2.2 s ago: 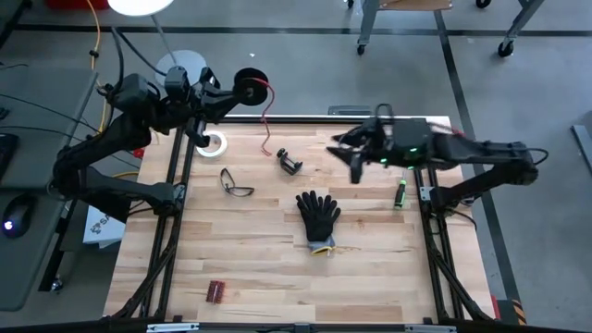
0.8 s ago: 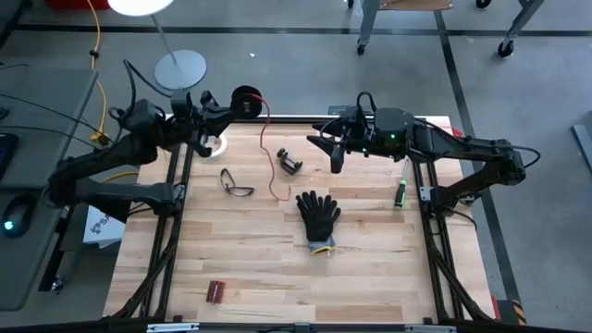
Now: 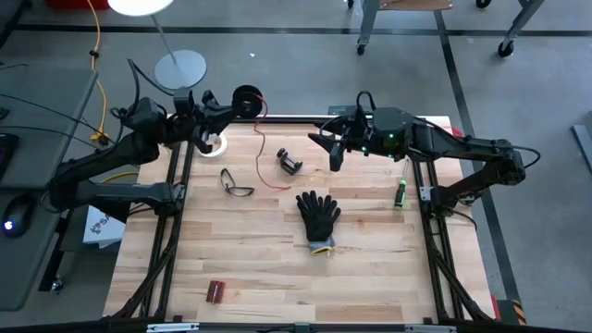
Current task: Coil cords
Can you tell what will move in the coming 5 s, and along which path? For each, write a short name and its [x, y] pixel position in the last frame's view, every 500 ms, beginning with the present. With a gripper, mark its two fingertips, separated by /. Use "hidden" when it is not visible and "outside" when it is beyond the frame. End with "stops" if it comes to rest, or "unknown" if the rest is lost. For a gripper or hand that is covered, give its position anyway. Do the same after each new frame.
black wire spool: [247, 102] [261, 96] [261, 88] [262, 81] [263, 81] [263, 86] [258, 86] [254, 83] [256, 81] [259, 84] [260, 86]
red wire: [264, 142] [275, 142] [279, 132] [282, 125] [281, 125] [280, 126] [275, 125] [271, 122] [272, 120] [274, 123] [275, 125]
robot's left gripper: [241, 109]/[241, 109] [254, 102]/[254, 102] [255, 95]/[255, 95] [257, 89]/[257, 89] [255, 87]/[255, 87] [256, 95]/[256, 95] [247, 94]/[247, 94] [244, 87]/[244, 87] [249, 89]/[249, 89] [249, 89]/[249, 89] [254, 97]/[254, 97]
robot's right gripper: [309, 135]/[314, 125] [310, 129]/[315, 120] [302, 132]/[303, 121] [283, 135]/[284, 124] [282, 139]/[283, 128] [281, 140]/[282, 129] [281, 140]/[281, 129] [280, 137]/[282, 126] [281, 135]/[283, 125] [282, 138]/[283, 128] [297, 140]/[297, 128]

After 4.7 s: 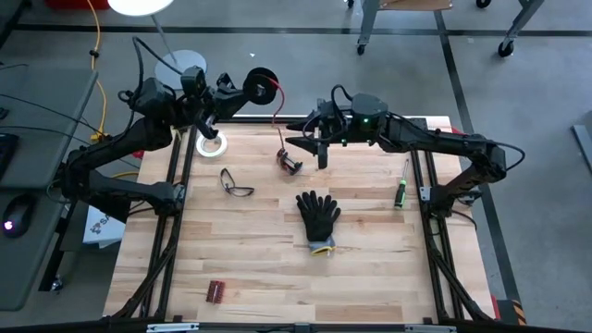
black wire spool: [261, 86] [260, 86] [259, 87] [251, 78] [249, 75] [259, 81] [257, 80] [258, 80] [259, 79] [262, 80] [265, 81]
robot's left gripper: [253, 93]/[253, 93] [255, 98]/[255, 98] [252, 94]/[252, 94] [243, 85]/[243, 85] [242, 83]/[242, 83] [252, 89]/[252, 89] [250, 88]/[250, 88] [251, 88]/[251, 88] [252, 86]/[252, 86] [256, 84]/[256, 84] [257, 87]/[257, 87]
robot's right gripper: [286, 139]/[286, 128] [299, 142]/[300, 131] [289, 145]/[290, 134] [284, 134]/[287, 122] [277, 132]/[281, 121] [276, 135]/[279, 123] [275, 138]/[279, 126] [279, 135]/[282, 125] [280, 133]/[280, 133] [275, 142]/[275, 142] [274, 138]/[277, 128]

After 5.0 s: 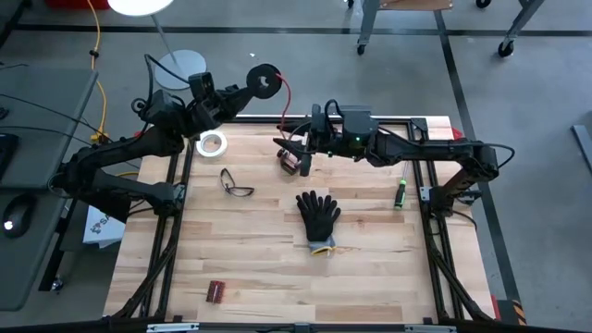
black wire spool: [265, 81] [262, 80] [262, 79] [261, 79] [262, 79] [267, 81] [266, 81] [265, 80] [265, 80] [267, 100] [267, 113]
red wire: [282, 124] [283, 123] [285, 121] [283, 120] [283, 121] [285, 123] [284, 124] [277, 129] [256, 134] [254, 132] [252, 136]
robot's left gripper: [257, 87]/[257, 87] [255, 86]/[255, 86] [254, 86]/[254, 86] [254, 85]/[254, 85] [253, 84]/[253, 84] [260, 88]/[260, 88] [259, 87]/[259, 87] [256, 84]/[256, 84] [256, 80]/[256, 80] [258, 104]/[258, 104] [259, 120]/[259, 120]
robot's right gripper: [274, 138]/[277, 128] [282, 124]/[286, 114] [280, 124]/[284, 115] [279, 126]/[282, 118] [278, 128]/[281, 120] [278, 129]/[281, 121] [278, 129]/[281, 121] [276, 132]/[276, 131] [248, 148]/[248, 148] [245, 138]/[245, 138] [246, 136]/[246, 136]

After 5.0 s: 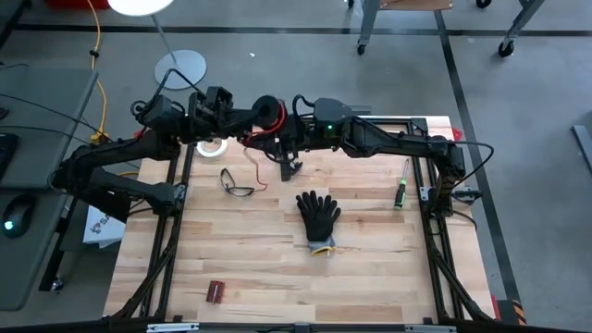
black wire spool: [267, 113] [258, 131] [250, 144] [242, 135] [242, 109] [244, 94] [246, 94] [249, 94] [239, 88] [237, 85] [238, 82]
red wire: [252, 136] [255, 142] [262, 138] [266, 135] [268, 133] [274, 126] [275, 120] [279, 117] [273, 113] [274, 112] [269, 115]
robot's left gripper: [259, 120]/[259, 120] [253, 130]/[253, 130] [239, 149]/[239, 149] [229, 140]/[229, 140] [231, 109]/[231, 109] [233, 96]/[233, 96] [235, 97]/[235, 97] [240, 98]/[240, 98] [230, 93]/[230, 93] [228, 90]/[228, 90] [228, 87]/[228, 87]
robot's right gripper: [246, 136]/[246, 136] [249, 128]/[249, 128] [258, 117]/[258, 117] [261, 118]/[261, 118] [261, 120]/[261, 120] [259, 122]/[260, 113] [260, 124]/[261, 114] [262, 123]/[263, 113] [271, 121]/[272, 110] [272, 117]/[272, 112] [271, 118]/[271, 118]

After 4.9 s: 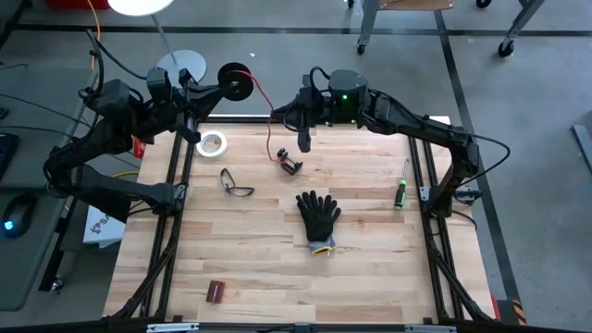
black wire spool: [235, 82] [250, 82] [258, 93] [265, 107] [263, 124] [253, 136] [249, 132] [244, 124] [235, 133] [240, 141] [244, 148]
red wire: [272, 110] [260, 134] [253, 137] [249, 134] [248, 127] [256, 120] [267, 120] [240, 98] [266, 141] stops
robot's left gripper: [227, 87]/[227, 87] [240, 86]/[240, 86] [253, 98]/[253, 98] [257, 105]/[257, 105] [254, 123]/[254, 123] [242, 136]/[242, 136] [241, 132]/[241, 132] [238, 126]/[238, 126] [234, 139]/[234, 139] [238, 136]/[238, 136] [230, 167]/[230, 167]
robot's right gripper: [272, 116]/[272, 114] [260, 138]/[260, 138] [252, 132]/[252, 132] [250, 120]/[250, 120] [251, 111]/[251, 111] [257, 104]/[257, 104] [261, 106]/[261, 106] [265, 106]/[265, 106] [266, 122]/[267, 113] [269, 122]/[270, 110] [276, 120]/[277, 108]

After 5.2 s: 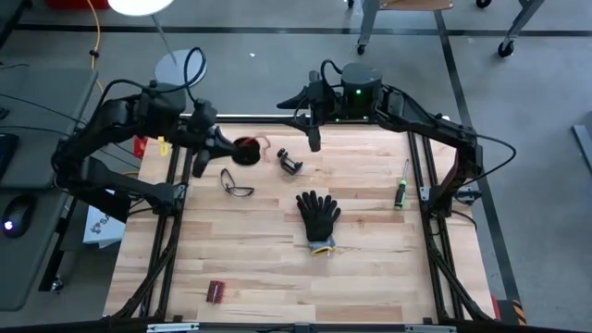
black wire spool: [246, 151] [255, 128] [264, 106] [265, 107] [263, 105] [261, 100] [250, 92] [248, 94] [256, 105] [277, 122] [277, 117]
red wire: [261, 142] [269, 118] [278, 96] [279, 97] [280, 99] [277, 98] [269, 89] [271, 94] [282, 107] [299, 122] [299, 117]
robot's left gripper: [239, 153]/[239, 153] [248, 119]/[248, 119] [257, 112]/[257, 112] [260, 112]/[260, 112] [257, 109]/[257, 109] [251, 102]/[251, 102] [246, 97]/[246, 97] [235, 95]/[235, 95] [247, 110]/[247, 110] [267, 124]/[267, 124] [269, 118]/[269, 118]
robot's right gripper: [277, 119]/[278, 107] [284, 112]/[286, 101] [316, 142]/[316, 134] [322, 158]/[324, 152] [324, 142]/[327, 135] [336, 152]/[340, 145] [339, 151]/[342, 144] [338, 148]/[341, 142] [335, 137]/[338, 132] [318, 144]/[320, 137] [329, 146]/[330, 138]

